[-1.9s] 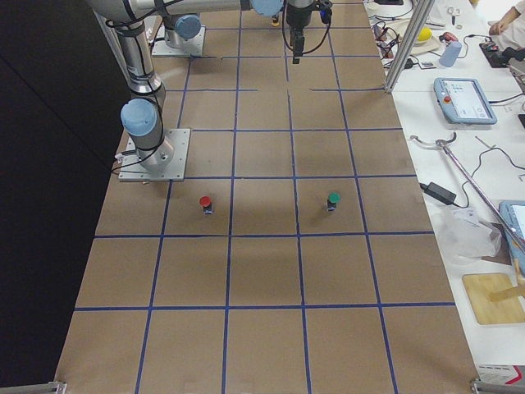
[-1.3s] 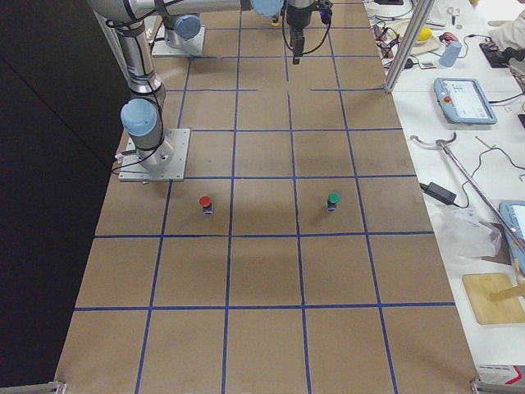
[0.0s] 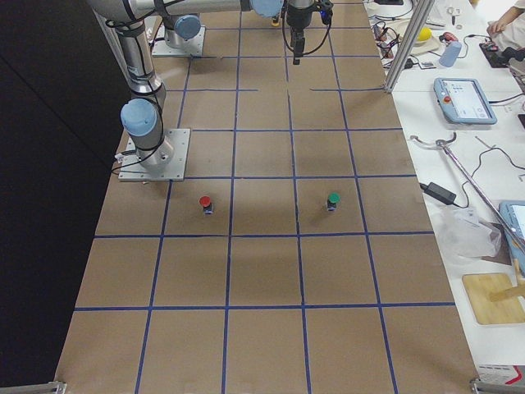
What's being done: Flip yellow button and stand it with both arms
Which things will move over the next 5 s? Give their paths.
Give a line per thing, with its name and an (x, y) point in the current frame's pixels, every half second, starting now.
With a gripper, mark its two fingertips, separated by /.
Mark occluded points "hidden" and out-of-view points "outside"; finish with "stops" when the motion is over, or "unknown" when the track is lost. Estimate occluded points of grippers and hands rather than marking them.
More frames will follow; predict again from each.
right gripper: (297, 65)/(296, 61) (298, 65)/(297, 61) (299, 65)/(298, 61) (290, 75)/(288, 71) (280, 86)/(278, 82) (284, 70)/(281, 67) (289, 51)/(286, 49) (298, 36)/(294, 36) (305, 33)/(300, 33) (310, 34)/(305, 34) (309, 33)/(306, 33)

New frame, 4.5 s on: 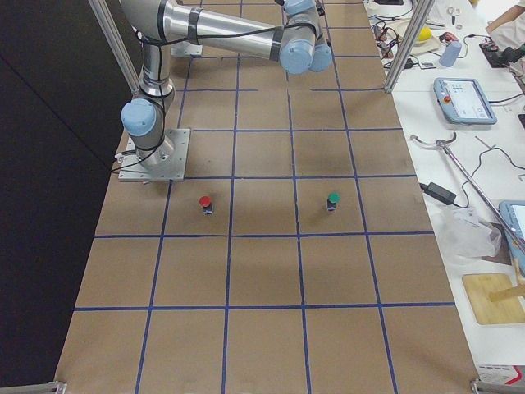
yellow push button: hidden hidden hidden hidden hidden hidden (287, 137) (289, 178) (280, 191) (271, 200) (268, 201)
right gripper: (310, 34)/(305, 34) (309, 33)/(306, 33) (307, 37)/(305, 37) (303, 52)/(301, 51) (299, 67)/(298, 65) (292, 95)/(292, 91) (289, 140)/(288, 136) (291, 182)/(291, 178) (282, 196)/(282, 191) (272, 205)/(272, 200) (270, 207)/(270, 201)

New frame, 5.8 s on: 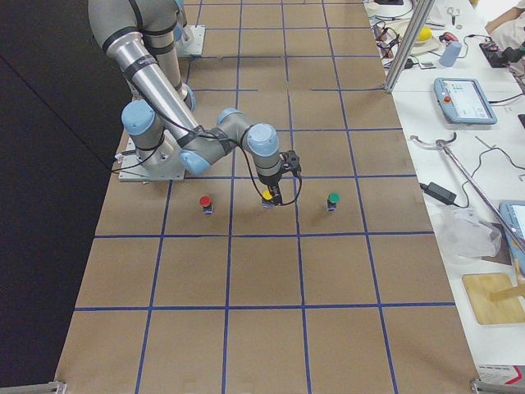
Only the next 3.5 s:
right gripper: (272, 205)/(272, 199) (286, 174)/(285, 168) (295, 141)/(294, 136) (289, 101)/(289, 96) (283, 61)/(283, 56) stops

